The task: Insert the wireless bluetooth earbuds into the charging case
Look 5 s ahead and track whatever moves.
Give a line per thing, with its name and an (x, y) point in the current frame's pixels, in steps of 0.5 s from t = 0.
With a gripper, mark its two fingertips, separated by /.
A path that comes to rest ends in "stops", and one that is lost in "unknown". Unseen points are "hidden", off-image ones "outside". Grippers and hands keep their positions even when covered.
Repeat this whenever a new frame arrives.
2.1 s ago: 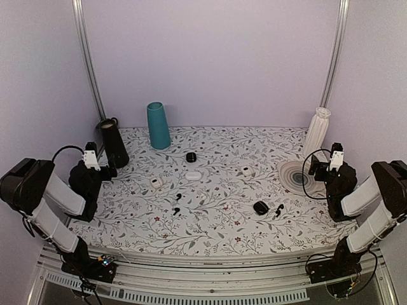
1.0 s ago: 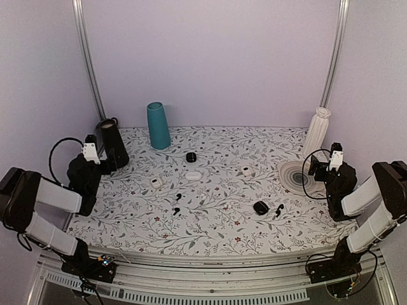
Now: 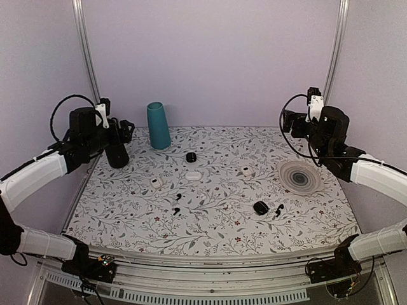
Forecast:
black charging case: (261, 208) (261, 208) (261, 208) (261, 208) (261, 208) (260, 208) (259, 208) (258, 208) (256, 208) (254, 207) (248, 195)
robot's left gripper: (114, 130)/(135, 126) (154, 148)/(174, 150) (166, 140)/(186, 140) (171, 124)/(192, 128) (177, 134)/(197, 136) (177, 136)/(196, 138) (177, 137)/(196, 139) (181, 143)/(199, 143) (180, 144)/(196, 140) (180, 143)/(195, 138) (183, 148)/(195, 142)
robot's right gripper: (283, 111)/(309, 113) (265, 149)/(287, 153) (253, 165)/(273, 167) (257, 195)/(275, 195) (256, 206)/(272, 204) (252, 208)/(267, 204) (251, 211)/(264, 206) (252, 210)/(263, 206) (249, 209)/(262, 205) (249, 209)/(259, 206) (245, 199)/(255, 196)

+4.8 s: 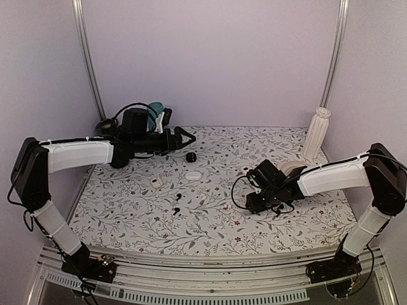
black charging case: (253, 204) (236, 175) (225, 166) (219, 164) (216, 166) (216, 166) (214, 160) (209, 145) (207, 139) (207, 140) (207, 132)
robot's left gripper: (181, 145)/(194, 139) (190, 158)/(200, 151) (201, 163)/(208, 158) (210, 165)/(216, 161) (214, 167)/(218, 165) (216, 167)/(218, 166) (212, 160)/(214, 159) (207, 141)/(207, 142) (205, 137)/(205, 138) (206, 138)/(206, 139) (204, 137)/(204, 143)
robot's right gripper: (248, 206)/(258, 203) (232, 177)/(242, 174) (219, 167)/(228, 160) (214, 166)/(223, 158) (212, 170)/(221, 161) (212, 171)/(221, 162) (215, 161)/(232, 151) (221, 137)/(231, 136) (212, 141)/(215, 139) (210, 142)/(211, 141) (210, 136)/(211, 135)

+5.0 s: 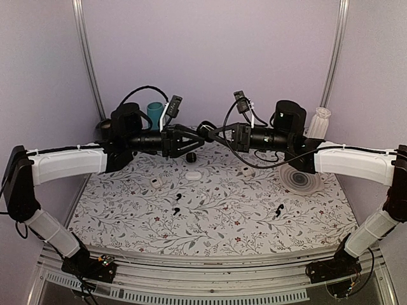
black charging case: (207, 131) (208, 130) (207, 128) (206, 128) (205, 128) (205, 128) (204, 130) (205, 133) (203, 131) (194, 126) (188, 121)
robot's left gripper: (203, 137)/(204, 142) (199, 127)/(201, 132) (203, 129)/(203, 132) (203, 130)/(203, 132) (204, 131)/(204, 132) (204, 131)/(203, 132) (202, 134)/(201, 135) (202, 138)/(201, 140) (199, 135)/(198, 136) (189, 130)/(190, 132) (184, 124)/(184, 126)
robot's right gripper: (210, 134)/(211, 134) (210, 132)/(211, 132) (209, 131)/(210, 130) (208, 131)/(209, 130) (208, 131)/(209, 131) (209, 132)/(211, 131) (215, 129)/(218, 129) (217, 129)/(221, 129) (224, 128)/(229, 128) (240, 168)/(252, 171) (268, 195)/(280, 200)

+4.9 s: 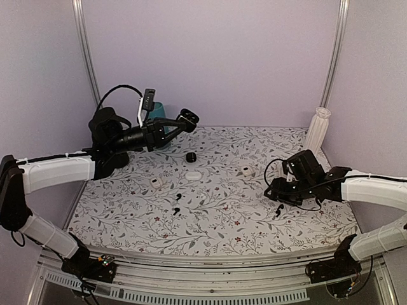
black earbud: (278, 213) (278, 213) (278, 213) hidden hidden (274, 213) (273, 213) (268, 212) (267, 211) (267, 211) (263, 213)
robot's right gripper: (266, 193)/(277, 197) (275, 206)/(285, 210) (271, 209)/(282, 215) (267, 210)/(277, 217) (266, 210)/(276, 216) (272, 208)/(280, 212) (273, 208)/(279, 211) (265, 208)/(271, 210) (262, 205)/(272, 208) (257, 205)/(268, 207) (252, 212)/(263, 215)

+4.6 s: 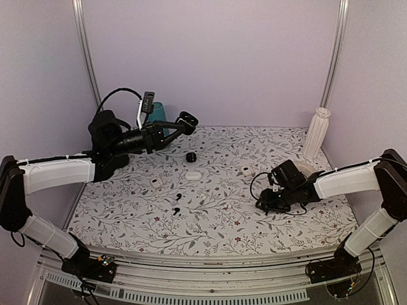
black earbud: (266, 211) (262, 213) (258, 215) (257, 216) (257, 216) hidden hidden hidden hidden hidden (250, 222)
robot's right gripper: (256, 205)/(267, 207) (252, 213)/(263, 216) (258, 213)/(265, 214) (256, 211)/(264, 213) (249, 210)/(259, 211) (246, 218)/(256, 218) (248, 224)/(258, 223) (247, 223)/(256, 221) (247, 222)/(256, 223) (253, 222)/(260, 224) (249, 219)/(256, 222)

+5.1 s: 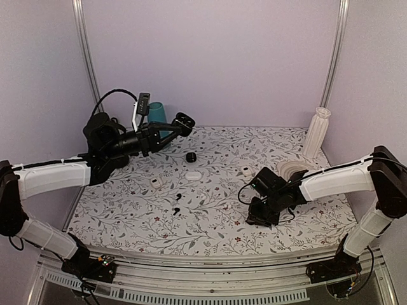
black charging case: (183, 125) (183, 125) (183, 126) (182, 126) (182, 126) (182, 126) (183, 126) (183, 126) (186, 131) stops
black earbud: (250, 222) (248, 220) (246, 219) (245, 218) hidden hidden hidden hidden (241, 206) stops
robot's left gripper: (180, 128)/(180, 130) (179, 129)/(180, 131) (179, 130)/(179, 132) (179, 130)/(179, 131) (179, 130)/(179, 132) (179, 130)/(179, 132) (179, 128)/(180, 130) (180, 129)/(180, 131) (182, 134)/(183, 136) stops
robot's right gripper: (248, 219)/(255, 222) (247, 216)/(250, 217) (247, 214)/(254, 216) (243, 213)/(249, 213) (241, 218)/(247, 217) (240, 219)/(247, 217) (239, 218)/(244, 217) (237, 209)/(241, 209) (236, 195)/(239, 196) (239, 199)/(245, 200) (242, 205)/(250, 203)

